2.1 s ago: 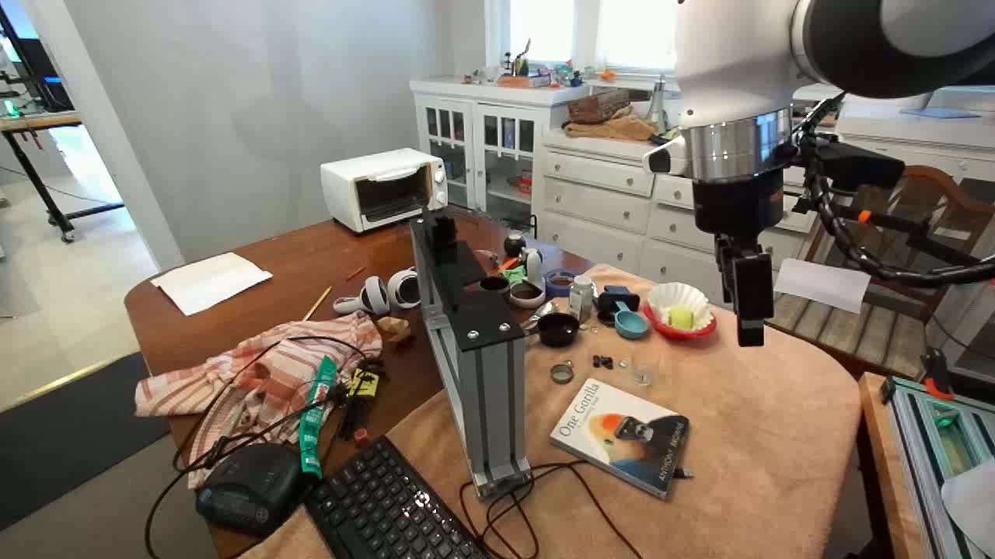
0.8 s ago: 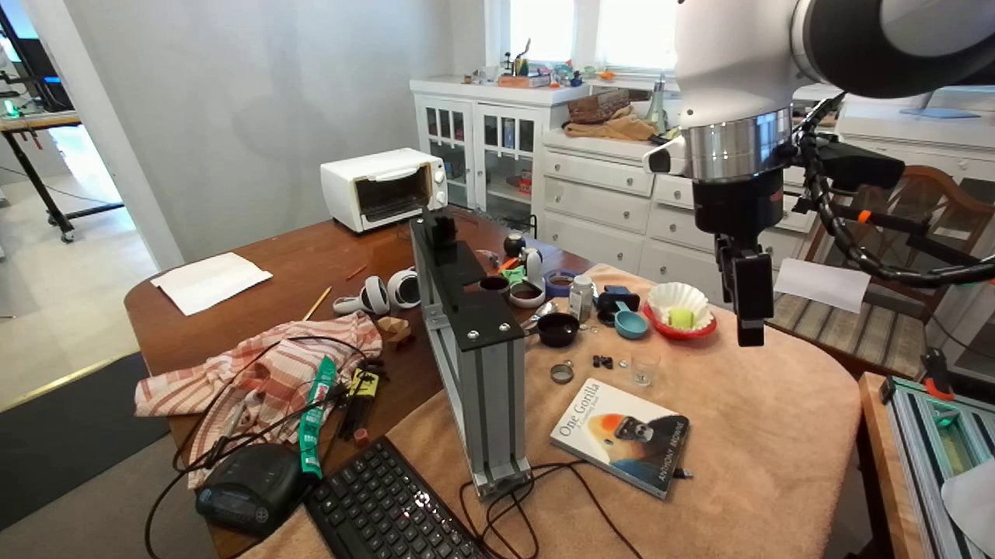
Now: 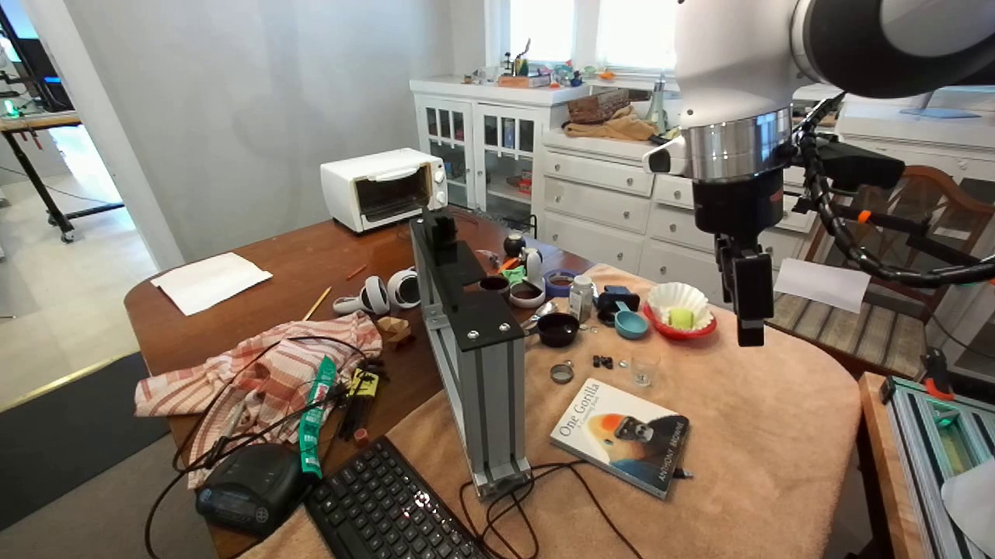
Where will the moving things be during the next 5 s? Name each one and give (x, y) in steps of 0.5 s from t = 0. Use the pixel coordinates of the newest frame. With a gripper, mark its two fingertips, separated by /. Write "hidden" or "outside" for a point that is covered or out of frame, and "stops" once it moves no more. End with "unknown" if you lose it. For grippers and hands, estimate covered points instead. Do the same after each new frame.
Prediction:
gripper: (733, 301)/(749, 342) (708, 307)/(732, 353) (631, 283)/(648, 323) (608, 239)/(605, 269) (608, 241)/(604, 270) (600, 236)/(583, 262) (597, 216)/(572, 233) (589, 220)/(561, 235) (588, 224)/(560, 238) (581, 248)/(555, 257) (580, 250)/(556, 260)

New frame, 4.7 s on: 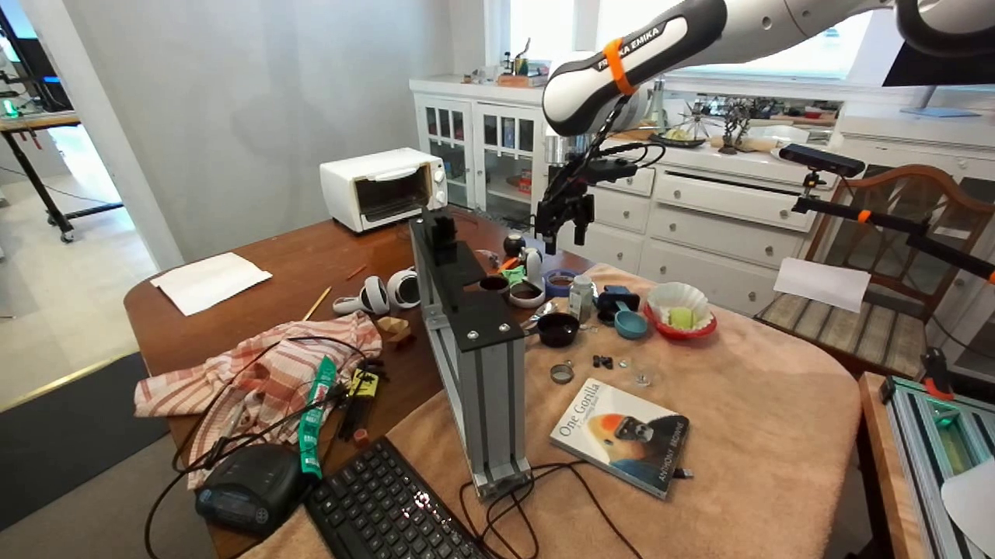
gripper: (580, 245)/(554, 255) (581, 258)/(560, 268) (578, 272)/(560, 283) (573, 275)/(553, 285) (576, 284)/(557, 294) (572, 297)/(553, 305) (565, 301)/(546, 307) (562, 304)/(541, 306) stops

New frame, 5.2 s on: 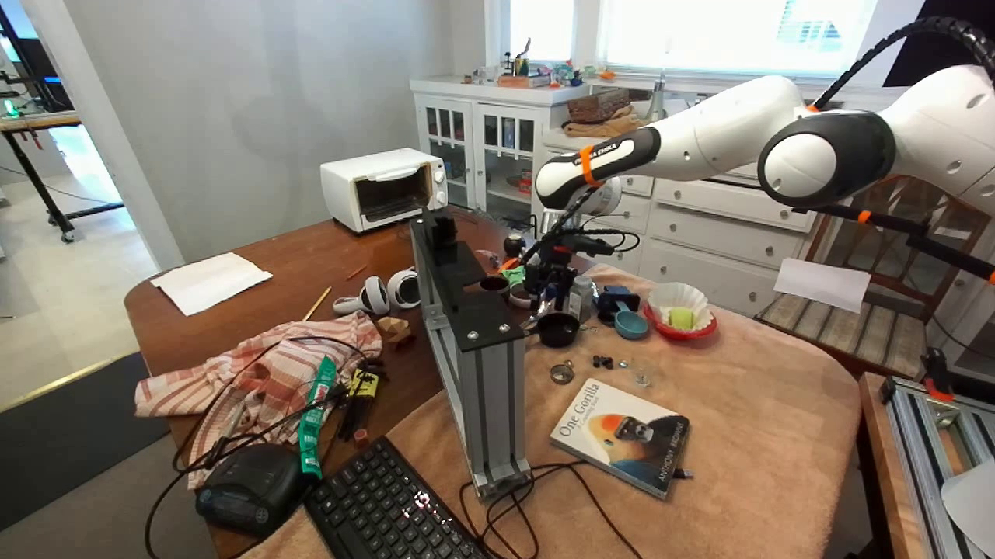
gripper: (559, 310)/(537, 311) (557, 315)/(537, 316) (549, 312)/(531, 313) (547, 314)/(529, 314) (546, 310)/(529, 310) (544, 313)/(531, 312) (539, 313)/(535, 312) (546, 297)/(544, 296) (552, 294)/(550, 294) (555, 300)/(549, 298) (563, 305)/(539, 302)

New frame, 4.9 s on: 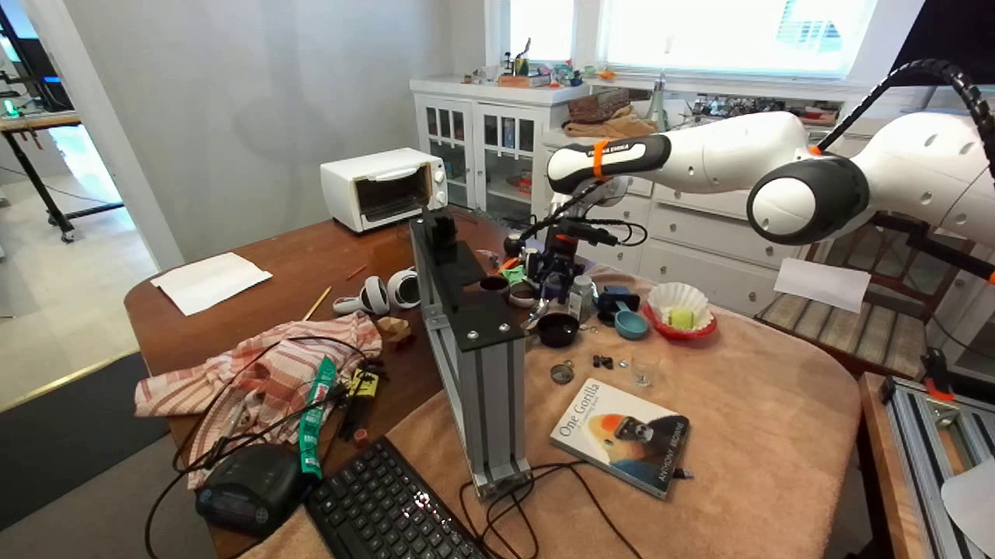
gripper: (562, 305)/(540, 301) (563, 306)/(540, 304) (565, 305)/(542, 304) (560, 307)/(538, 306) (552, 302)/(530, 302) (554, 301)/(532, 301) (552, 304)/(532, 305) (548, 313)/(531, 313) (539, 307)/(523, 306) (536, 309)/(521, 308) (530, 311)/(528, 310)

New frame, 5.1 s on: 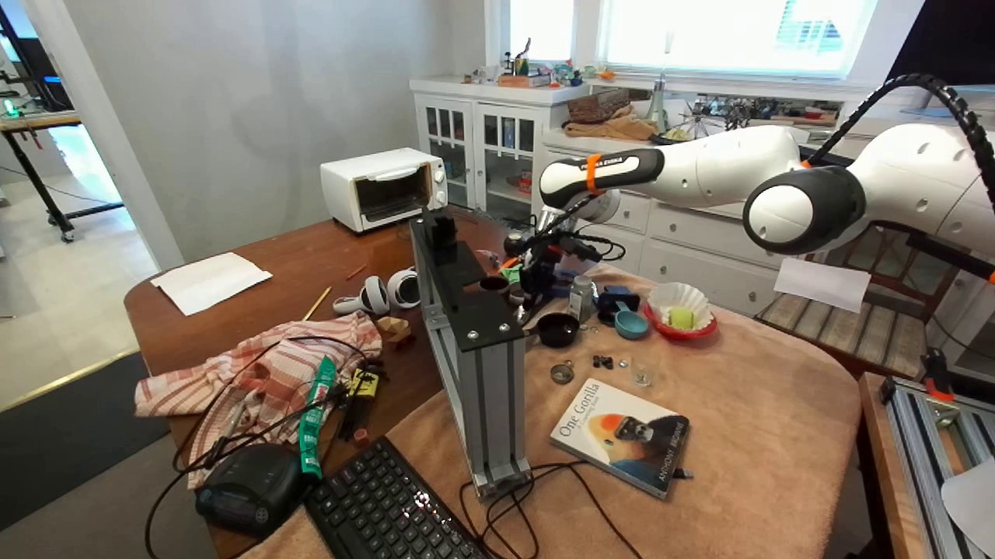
metal spoon: (519, 315) (523, 299) (526, 283) (537, 276) (571, 275) (595, 273) (616, 243) (632, 220) (631, 227) (672, 217) (709, 232)
gripper: (530, 310)/(528, 310) (535, 304)/(534, 304) (548, 258)/(546, 257) (556, 246)/(554, 246) (589, 237)/(588, 236) (599, 242)/(598, 241) (625, 218)/(624, 217) (654, 197)/(653, 196) (654, 200)/(653, 199) (681, 193)/(681, 192) (709, 210)/(709, 208)

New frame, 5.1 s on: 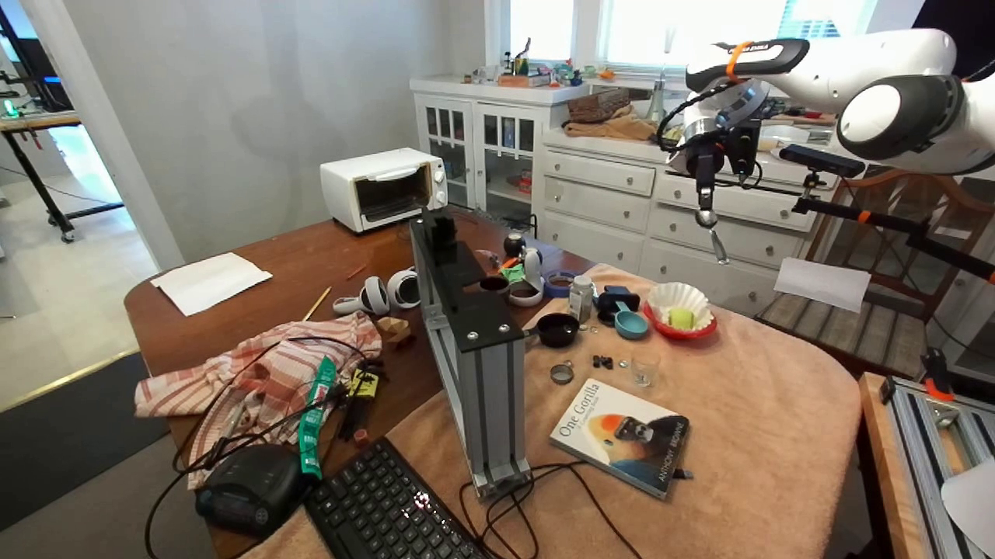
metal spoon: (714, 234) (693, 274) (653, 319) (651, 336) (644, 334) (640, 336) (622, 329) (600, 319) (577, 314) (592, 310) (589, 307)
gripper: (708, 212)/(708, 211) (688, 245)/(688, 244) (643, 293)/(643, 292) (650, 301)/(650, 299) (653, 301)/(653, 299) (639, 302)/(639, 300) (672, 295)/(673, 294) (625, 285)/(625, 284) (601, 278)/(601, 278) (612, 272)/(612, 271) (611, 268)/(610, 268)

